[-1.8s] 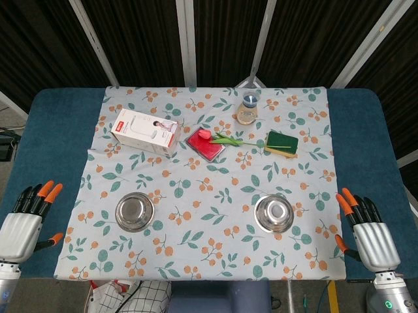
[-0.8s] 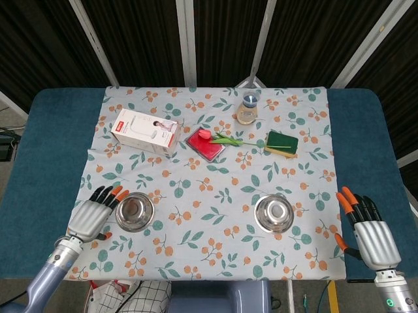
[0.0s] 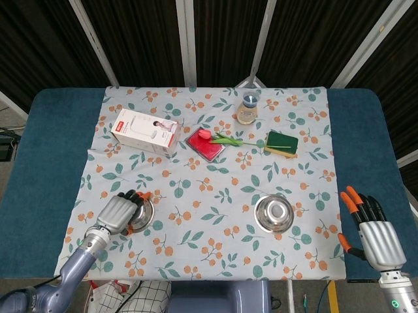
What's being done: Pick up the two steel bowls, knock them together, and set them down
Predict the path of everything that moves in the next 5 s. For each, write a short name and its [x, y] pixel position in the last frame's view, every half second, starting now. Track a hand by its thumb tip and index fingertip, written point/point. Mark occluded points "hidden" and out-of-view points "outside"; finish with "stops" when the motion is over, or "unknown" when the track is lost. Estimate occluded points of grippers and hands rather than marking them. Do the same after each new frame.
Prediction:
steel bowl: [135, 212] [139, 211] [130, 197] [124, 189] [123, 188] [123, 188] [124, 188] [127, 188] [133, 188] [151, 184] [177, 182]
steel bowl: [274, 213] [274, 213] [274, 213] [274, 213] [274, 214] [274, 214] [275, 216] [273, 215] [270, 205] [272, 182] [257, 181]
left hand: [132, 231]/[150, 194] [136, 228]/[152, 194] [129, 217]/[141, 178] [123, 209]/[134, 169] [122, 209]/[133, 168] [122, 208]/[133, 168] [123, 208]/[135, 168] [126, 208]/[137, 169] [132, 208]/[143, 168] [152, 206]/[159, 166] [176, 204]/[185, 165]
right hand: [339, 233]/[341, 192] [336, 233]/[338, 192] [298, 240]/[287, 201] [274, 240]/[256, 202] [273, 234]/[255, 198] [275, 234]/[258, 198] [277, 234]/[260, 200] [276, 233]/[260, 199] [272, 224]/[260, 187] [268, 200]/[267, 160] [252, 193]/[253, 159]

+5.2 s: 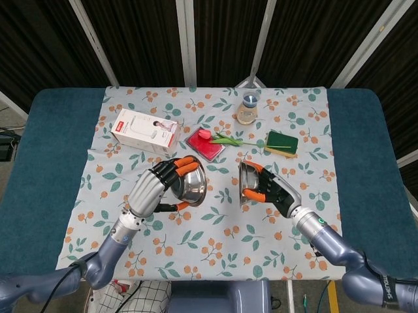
steel bowl: [189, 182] [207, 185] [211, 183] [207, 179] [213, 178] [217, 179] [202, 190] [177, 206] [163, 209] stops
steel bowl: [248, 183] [234, 191] [237, 187] [242, 182] [238, 183] [240, 182] [261, 175] [269, 194] [266, 212] [258, 220] [257, 219]
left hand: [188, 203]/[198, 165] [206, 205]/[217, 169] [209, 204]/[220, 167] [205, 200]/[217, 162] [210, 199]/[223, 161] [216, 200]/[230, 163] [196, 210]/[215, 172] [170, 224]/[192, 192] [156, 224]/[178, 196] [163, 229]/[182, 190] [172, 232]/[184, 186]
right hand: [244, 192]/[244, 162] [229, 203]/[228, 170] [233, 198]/[233, 166] [239, 191]/[242, 163] [235, 192]/[237, 164] [238, 192]/[241, 162] [254, 189]/[258, 155] [268, 212]/[260, 177] [270, 228]/[255, 195] [264, 237]/[247, 199] [255, 236]/[247, 191]

